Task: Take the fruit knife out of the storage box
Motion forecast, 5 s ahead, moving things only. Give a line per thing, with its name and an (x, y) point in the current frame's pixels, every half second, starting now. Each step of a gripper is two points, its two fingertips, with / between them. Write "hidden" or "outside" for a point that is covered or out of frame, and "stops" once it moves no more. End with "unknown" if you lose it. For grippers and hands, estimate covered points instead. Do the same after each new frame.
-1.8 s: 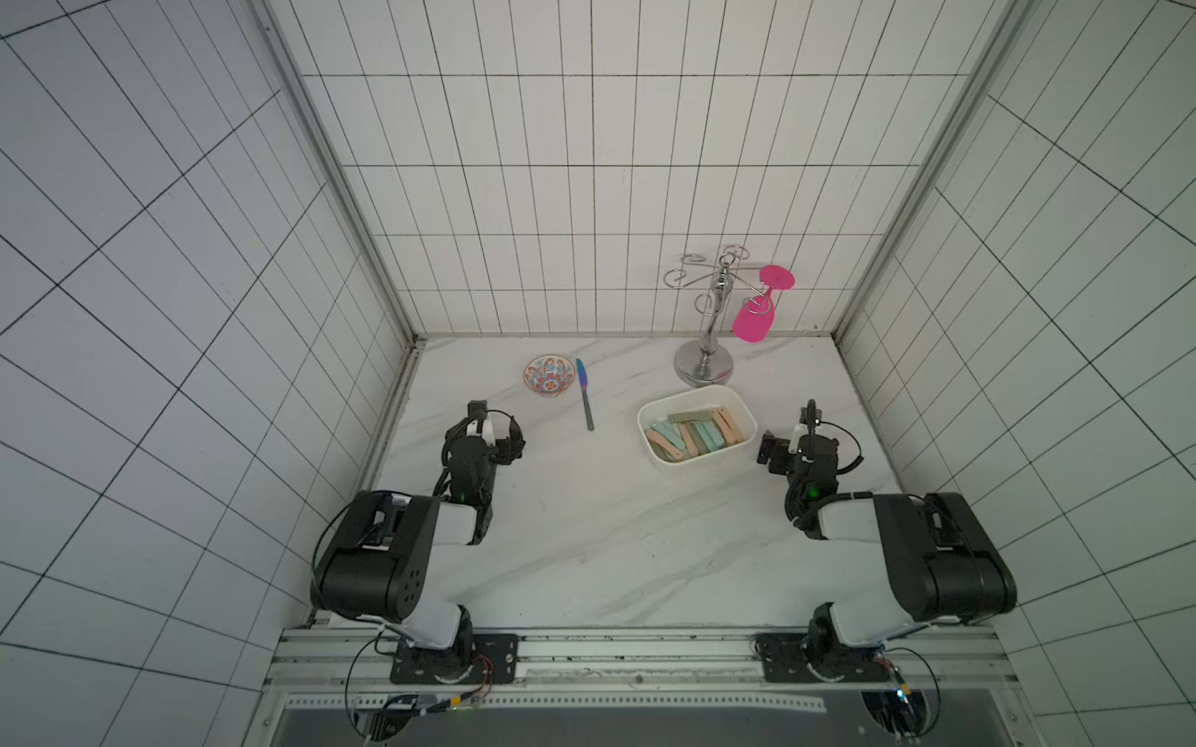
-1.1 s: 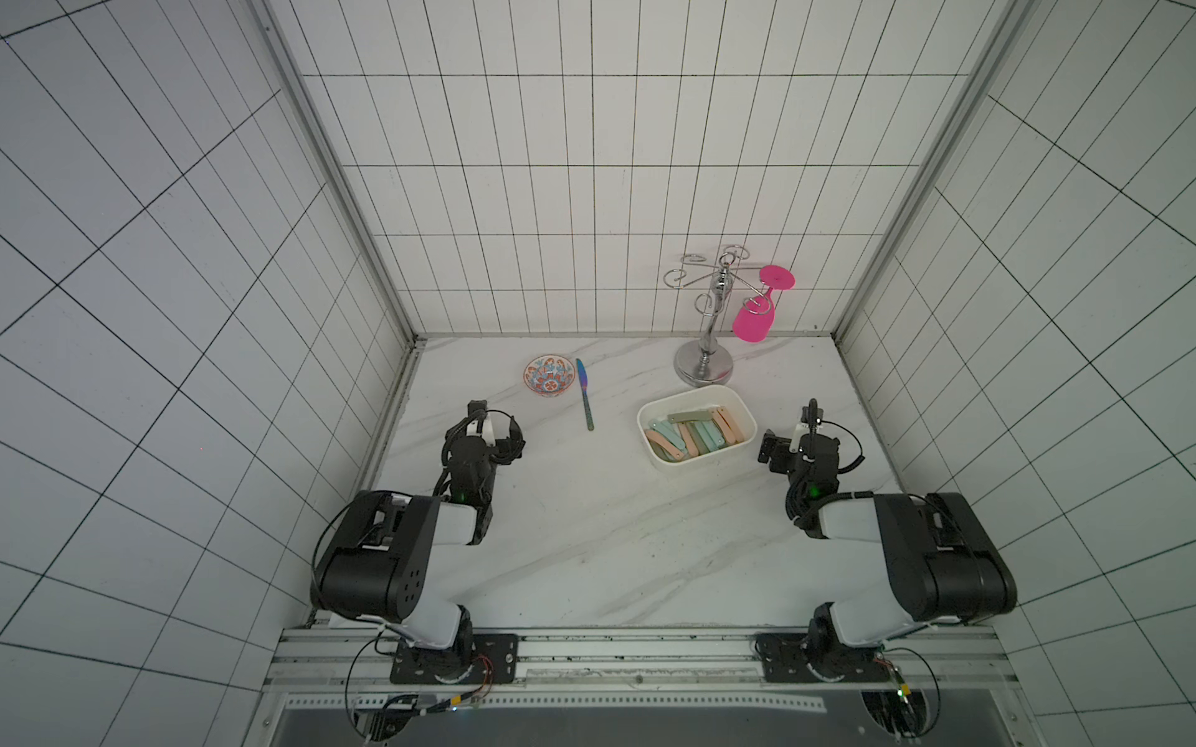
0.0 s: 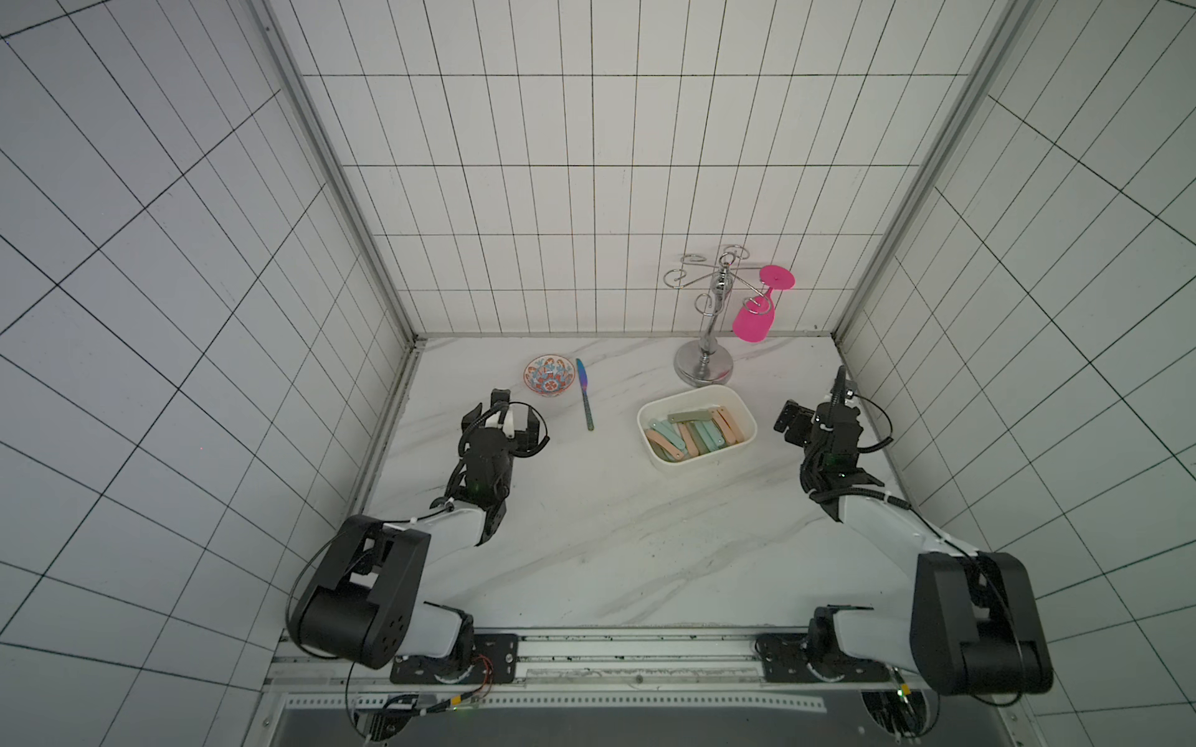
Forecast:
mint green folding knife: (667, 435) (667, 435) (667, 435) (667, 435) (669, 435) (670, 435) (672, 435) (677, 425) (696, 439) (712, 490) (711, 506)
left gripper: (536, 430)/(534, 448) (563, 406)/(561, 426) (573, 406)/(571, 427) (577, 412)/(575, 434) (576, 413)/(574, 435) (578, 414)/(576, 435) (579, 415)/(577, 435) (585, 411)/(583, 432) (602, 406)/(599, 430) (623, 412)/(619, 436) (634, 417)/(628, 440)
right gripper: (777, 431)/(785, 411) (721, 410)/(726, 391) (688, 425)/(690, 406) (667, 437)/(672, 420) (665, 439)/(670, 424) (665, 439)/(671, 426) (667, 438)/(672, 429) (673, 429)/(677, 421) (692, 444)/(696, 434) (709, 495)/(712, 486) (709, 512)/(709, 500)

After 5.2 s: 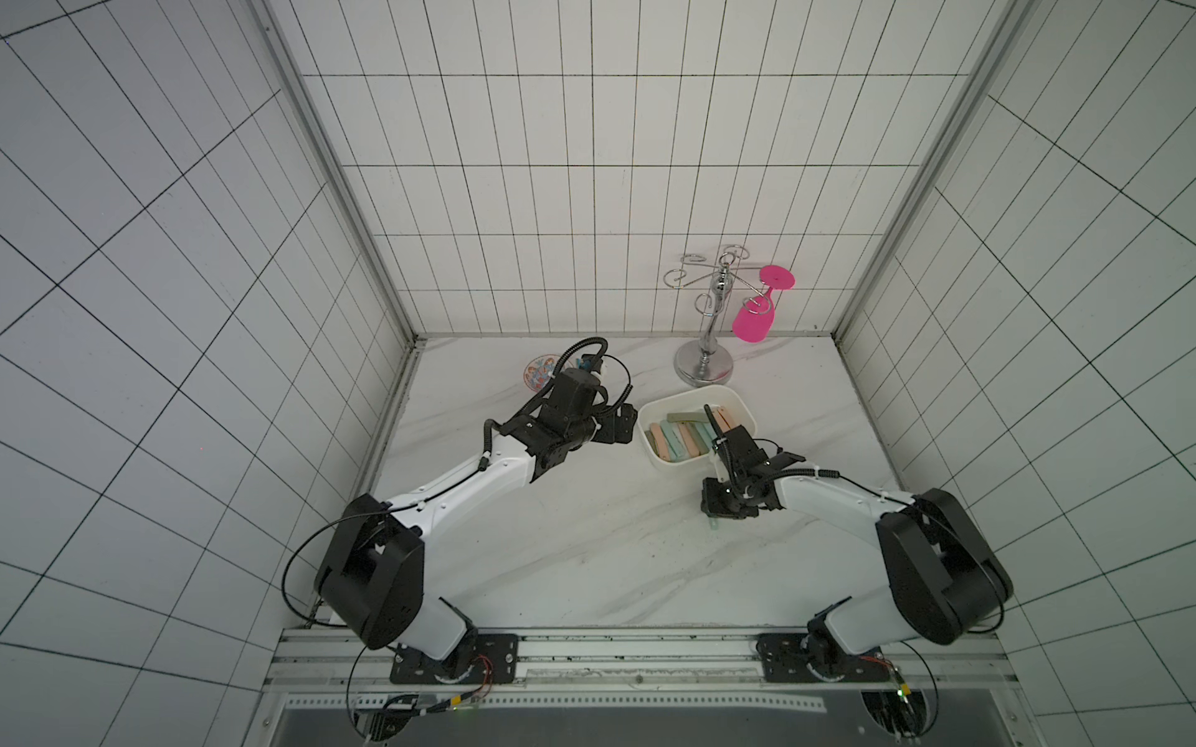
left gripper: (635, 418)/(630, 441) (646, 418)/(639, 442) (665, 422)/(657, 445) (680, 424)/(673, 446) (642, 399)/(639, 419) (616, 403)/(611, 426) (604, 403)/(598, 425) (605, 403)/(600, 424) stops
right gripper: (706, 512)/(706, 499) (708, 513)/(710, 495) (705, 498)/(709, 476) (710, 485)/(712, 462) (705, 452)/(703, 431) (686, 428)/(679, 409) (686, 429)/(677, 411) (690, 426)/(678, 409) (688, 420)/(675, 402) (693, 422)/(684, 403) (687, 427)/(681, 410)

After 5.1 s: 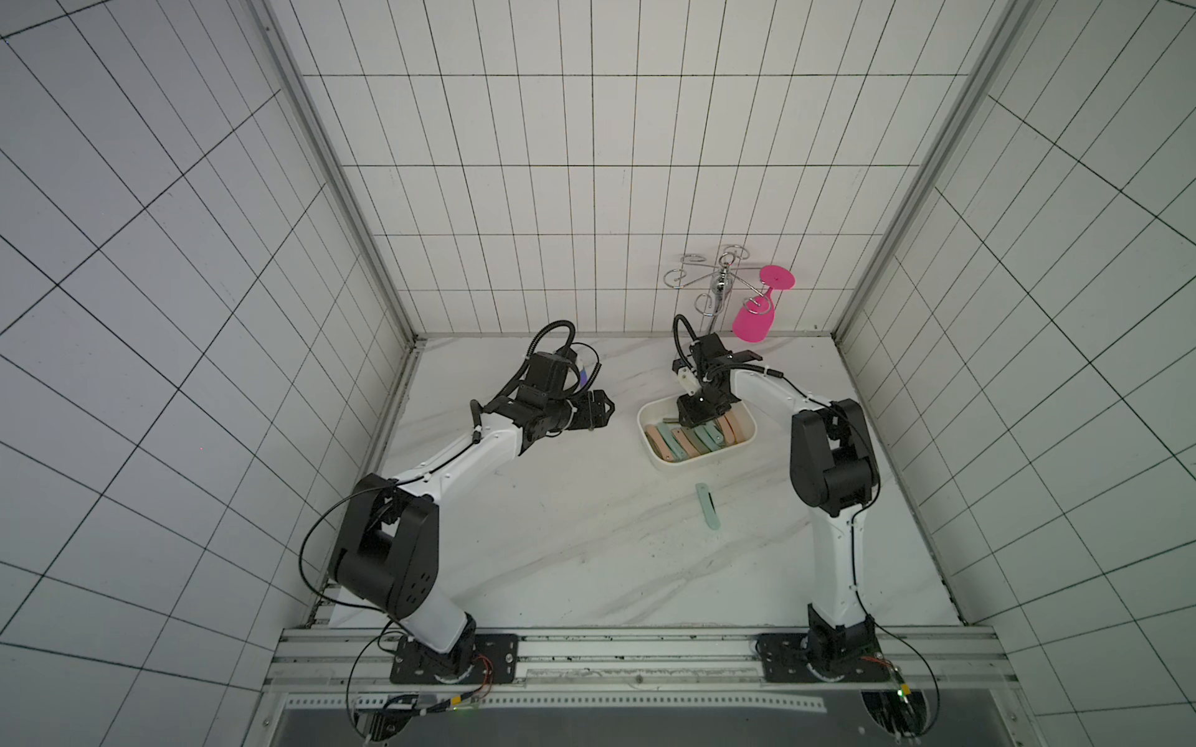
olive green folding knife: (684, 420) (682, 420) (688, 415) (683, 399) (668, 407) (650, 433) (645, 430) (631, 422) (617, 415) (613, 438) (611, 458)
left gripper: (615, 405)/(605, 426) (615, 405)/(605, 426) (617, 405)/(607, 424) (626, 402)/(615, 422) (643, 402)/(625, 425) (651, 407)/(630, 429) (650, 409)/(637, 424) (638, 405)/(629, 416) (626, 402)/(620, 409) (622, 426)/(616, 433) (619, 446)/(612, 454)
right gripper: (686, 428)/(680, 411) (682, 431)/(676, 415) (688, 428)/(680, 415) (688, 412)/(680, 401) (670, 415)/(665, 408) (649, 437)/(646, 431) (641, 431)/(639, 426) (653, 432)/(644, 421) (665, 433)/(648, 416) (681, 431)/(663, 418) (686, 432)/(669, 423)

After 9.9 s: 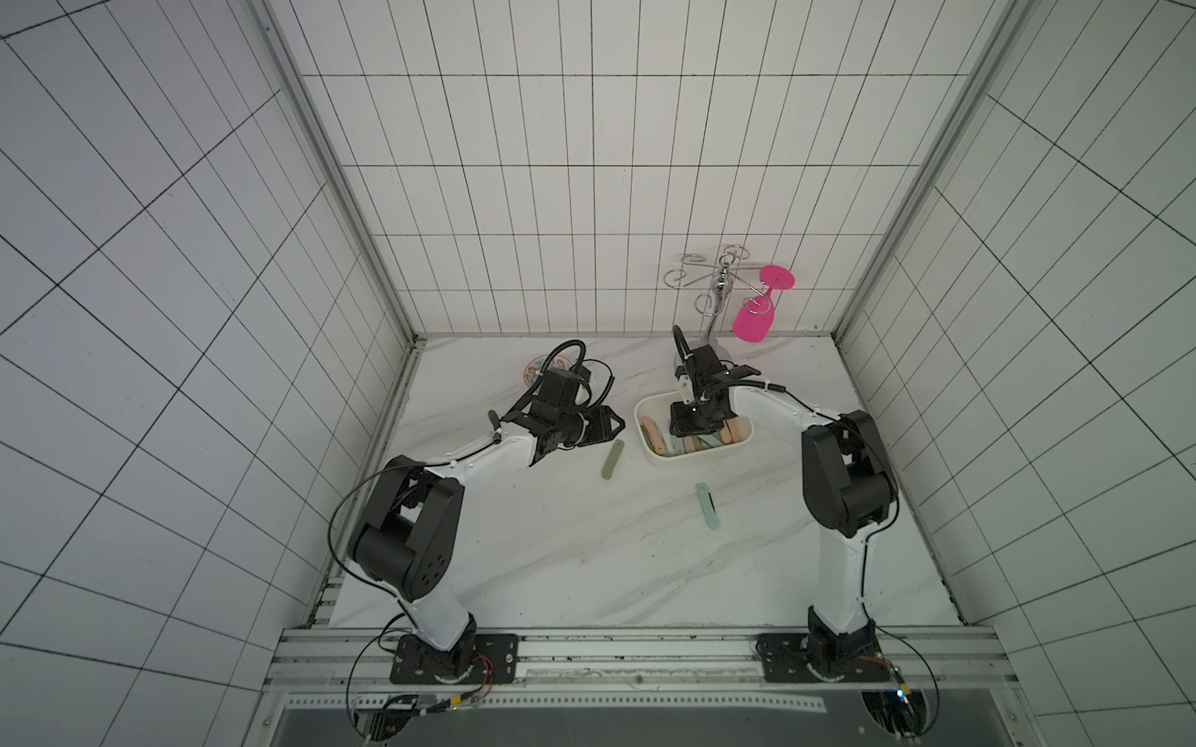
mint green folding knife: (673, 435) (673, 435) (671, 435) (671, 435) (672, 434) (671, 428) (663, 435) (656, 439) stops
left gripper: (626, 424)/(613, 439) (624, 424)/(613, 439) (621, 419)/(608, 436) (619, 418)/(606, 435) (620, 418)/(607, 435) (631, 411)/(615, 428) (643, 405)/(626, 422) (649, 411)/(630, 428) stops
right gripper: (678, 437)/(669, 426) (678, 439)/(669, 428) (669, 440)/(660, 428) (667, 439)/(661, 429) (669, 437)/(663, 428) (667, 431)/(661, 422) (660, 437)/(654, 428) (650, 441)/(645, 431) stops

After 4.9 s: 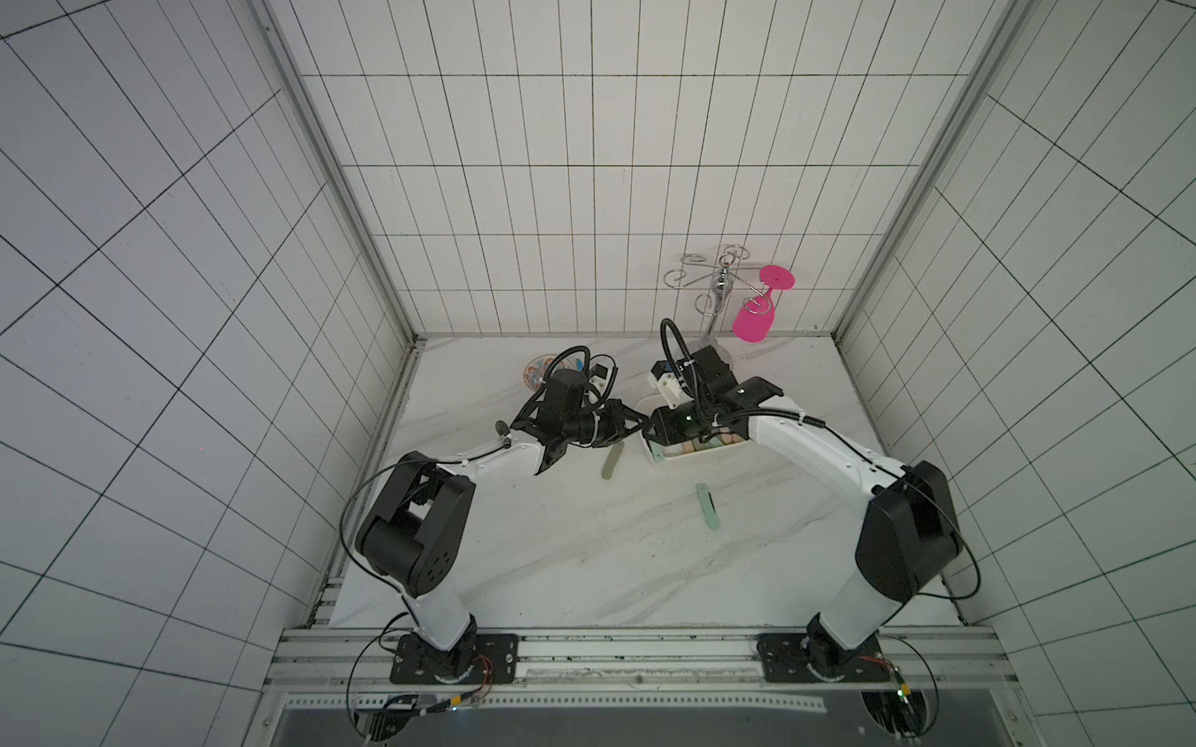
mint green folding knife: (652, 439) (624, 428) (598, 443) (597, 453) (599, 457) (594, 456) (592, 456) (589, 456) (590, 456) (600, 459) (602, 459)
left gripper: (648, 420)/(643, 426) (622, 407)/(617, 415) (602, 426)/(596, 433) (604, 436)/(596, 444) (605, 444)/(595, 452) (600, 439)/(587, 450) (600, 437)/(587, 449) (600, 435)/(587, 448) (597, 449)/(586, 460) (606, 453)/(596, 464) (609, 455)/(600, 467)

